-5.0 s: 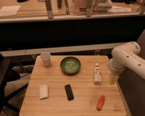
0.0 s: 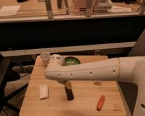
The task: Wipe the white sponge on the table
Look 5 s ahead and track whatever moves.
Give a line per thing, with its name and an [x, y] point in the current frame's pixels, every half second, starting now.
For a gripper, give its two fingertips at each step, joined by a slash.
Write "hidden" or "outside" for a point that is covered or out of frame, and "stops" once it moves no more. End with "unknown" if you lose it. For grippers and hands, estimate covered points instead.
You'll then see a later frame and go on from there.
robot's right gripper: [71, 87]/[59, 75] [67, 89]/[54, 79] [65, 90]/[52, 81] [64, 90]/[51, 82] [63, 90]/[49, 83] [62, 89]/[48, 83] [62, 88]/[47, 83] [61, 87]/[46, 83] [60, 87]/[46, 83] [56, 85]/[49, 83] [57, 88]/[43, 84]

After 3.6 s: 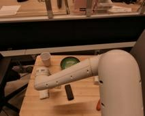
robot's right gripper: [60, 87]/[45, 84] [60, 86]/[46, 83] [56, 85]/[49, 83] [57, 88]/[42, 84] [56, 90]/[40, 86] [56, 90]/[40, 87] [56, 89]/[40, 87] [57, 89]/[41, 86] [58, 89]/[42, 86] stops

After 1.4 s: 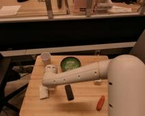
robot's right gripper: [57, 88]/[43, 84] [56, 90]/[41, 86] [56, 89]/[41, 86] [56, 90]/[41, 87] [57, 89]/[41, 86] [57, 89]/[42, 86] stops

